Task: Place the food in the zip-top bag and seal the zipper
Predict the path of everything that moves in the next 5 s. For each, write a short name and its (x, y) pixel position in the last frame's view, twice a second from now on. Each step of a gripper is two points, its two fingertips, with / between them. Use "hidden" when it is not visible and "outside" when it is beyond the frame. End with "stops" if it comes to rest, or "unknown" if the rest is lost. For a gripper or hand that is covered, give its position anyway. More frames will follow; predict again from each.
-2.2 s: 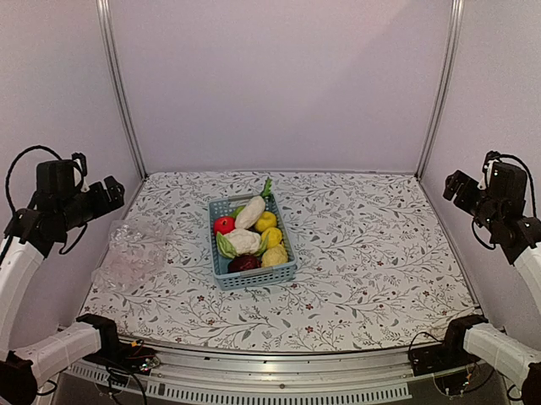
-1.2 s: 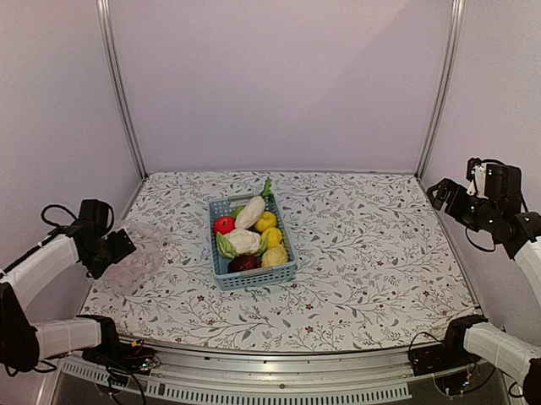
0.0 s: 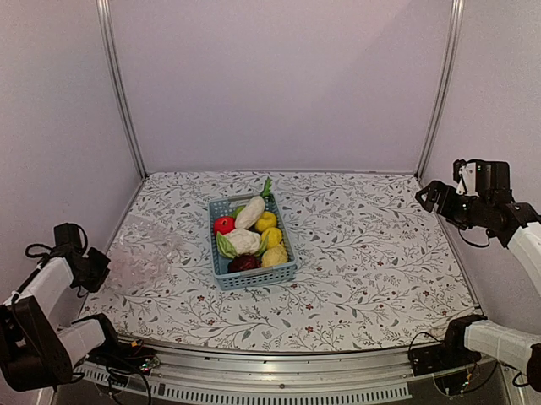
clear zip-top bag with pink zipper: (141, 254) (159, 206) (229, 201) (269, 231) (260, 267) (246, 260) (240, 259) (238, 258) (239, 254) (253, 239) (321, 206)
robot's left gripper: (108, 271)/(108, 271) (126, 190)/(126, 190) (193, 159)/(193, 159) (231, 197)/(231, 197) (220, 236)/(220, 236) (200, 238)/(200, 238) (196, 239)/(196, 239) (197, 240)/(197, 240) (196, 240)/(196, 240) (171, 217)/(194, 212) (206, 185)/(231, 193)
robot's right gripper: (417, 195)/(442, 209) (414, 192)/(438, 205) (392, 190)/(411, 198) (385, 199)/(398, 207) (360, 222)/(374, 230) (321, 239)/(337, 246) (297, 244)/(309, 251) (285, 236)/(295, 242) (289, 236)/(289, 236) (302, 217)/(302, 217) (348, 162)/(348, 162)

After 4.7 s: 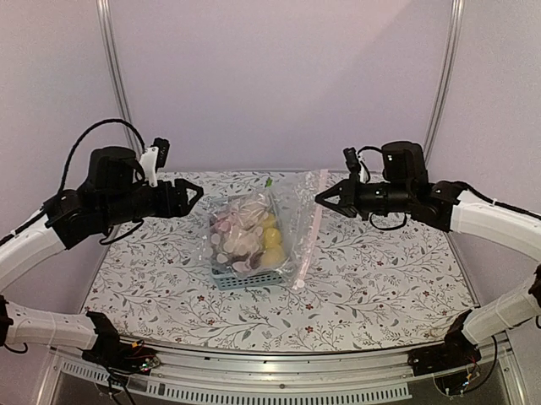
clear zip-top bag with pink zipper: (265, 228) (371, 186) (382, 237) (369, 239) (366, 238) (365, 238) (364, 238) (359, 236) (350, 230) (336, 225) (336, 230)
robot's left gripper: (178, 193)/(203, 193) (225, 190)/(252, 205) (254, 208)/(281, 224) (278, 237)/(305, 249) (304, 245)/(331, 257) (315, 254)/(334, 262) (319, 257)/(324, 259) (316, 263)/(316, 263) (311, 245)/(311, 245) (306, 241)/(306, 241) (307, 245)/(307, 245)
robot's right gripper: (317, 200)/(317, 200) (391, 148)/(391, 148) (372, 202)/(372, 202) (344, 206)/(344, 206) (340, 200)/(340, 201) (337, 201)/(338, 201) (338, 204)/(338, 204) (332, 203)/(341, 209) (333, 204)/(350, 212) (317, 240)/(331, 245) (307, 235)/(317, 238)

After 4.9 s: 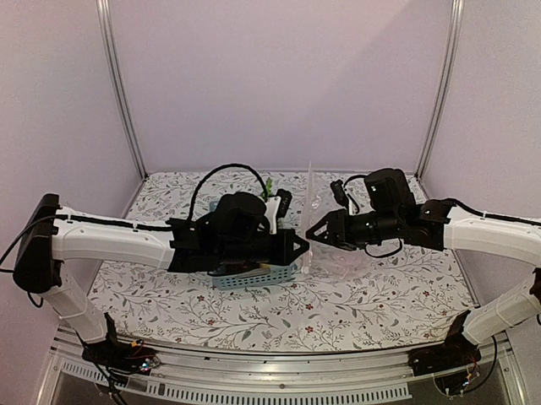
clear zip-top bag with pink zipper: (336, 230) (336, 230) (336, 230) (335, 230) (333, 231) (328, 237) (319, 242) (312, 246) (310, 245) (306, 246) (301, 247)
robot's left gripper: (306, 245)/(306, 245) (308, 246)/(308, 246) (308, 247)/(308, 247) (307, 246)/(307, 246) (303, 245)/(306, 245) (292, 227)/(299, 227) (299, 228)/(302, 228) (304, 229)/(305, 229) (286, 233)/(295, 232) (301, 238)/(302, 238) (280, 230)/(280, 230)
robot's right gripper: (307, 235)/(318, 238) (305, 232)/(311, 234) (303, 232)/(309, 235) (305, 231)/(309, 233) (307, 232)/(307, 232) (304, 246)/(305, 246) (310, 251)/(310, 252) (311, 253)/(311, 253) (312, 250)/(312, 250) (312, 249)/(312, 249) (322, 237)/(322, 237)

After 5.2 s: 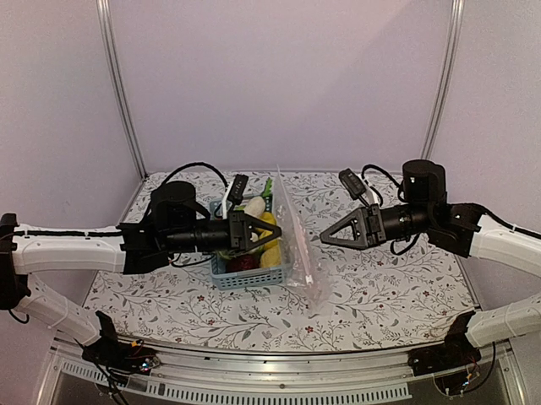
clear zip-top bag with pink zipper: (299, 246) (299, 247) (299, 247) (298, 249) (295, 249) (291, 248) (289, 247) (289, 248) (287, 247) (284, 244) (280, 241)
robot's left gripper: (279, 230)/(279, 230) (279, 232)/(279, 232) (279, 232)/(279, 232) (279, 232)/(279, 232) (273, 230)/(273, 230) (264, 229)/(264, 229) (263, 228)/(263, 228) (264, 231)/(264, 231) (264, 230)/(264, 230) (263, 229)/(263, 229) (256, 228)/(256, 228)
robot's right gripper: (322, 238)/(323, 239) (310, 253)/(312, 253) (305, 248)/(306, 248) (305, 247)/(305, 247) (308, 238)/(308, 238) (311, 239)/(313, 239) (303, 268)/(310, 267) (294, 274)/(302, 271) (287, 274)/(293, 271) (279, 271)/(284, 269) (282, 265)/(282, 265)

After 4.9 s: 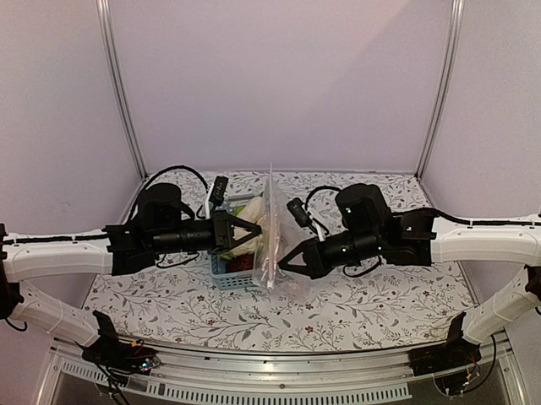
clear zip-top bag with pink zipper: (281, 242) (274, 236) (272, 237) (271, 236) (267, 234) (266, 236) (270, 240) (278, 245) (287, 252) stops
robot's left gripper: (259, 229)/(259, 229) (248, 226)/(248, 226) (249, 229)/(249, 229) (250, 230)/(250, 230) (250, 230)/(250, 230) (239, 229)/(239, 229) (235, 233)/(235, 233) (252, 237)/(252, 237) (255, 238)/(255, 238) stops
robot's right gripper: (280, 266)/(280, 266) (292, 266)/(296, 263) (275, 275)/(286, 264) (267, 277)/(283, 256) (274, 262)/(279, 256) (289, 255)/(289, 255) (301, 259)/(301, 259) (290, 262)/(309, 254) (285, 252)/(302, 243) (268, 251)/(289, 243) (272, 253)/(279, 250)

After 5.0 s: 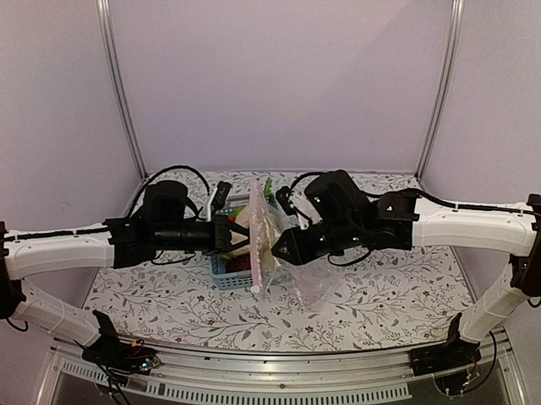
clear zip-top bag with pink zipper: (289, 251) (287, 246) (287, 245) (295, 250) (302, 255) (305, 258) (303, 261) (297, 260) stops
robot's left gripper: (255, 237)/(255, 237) (246, 237)/(246, 237) (239, 238)/(239, 238) (234, 232)/(249, 227) (245, 231)/(264, 231) (248, 235)/(264, 235) (253, 240)/(261, 240) (253, 239)/(253, 239) (261, 240)/(261, 240) (265, 239)/(265, 239) (267, 238)/(267, 238)
robot's right gripper: (274, 251)/(280, 249) (290, 244)/(290, 244) (307, 237)/(307, 237) (300, 241)/(300, 241) (298, 240)/(298, 240) (297, 241)/(297, 241) (291, 251)/(291, 251) (294, 249)/(299, 249) (293, 226)/(316, 222) (268, 244)/(286, 241) (266, 242)/(287, 241)

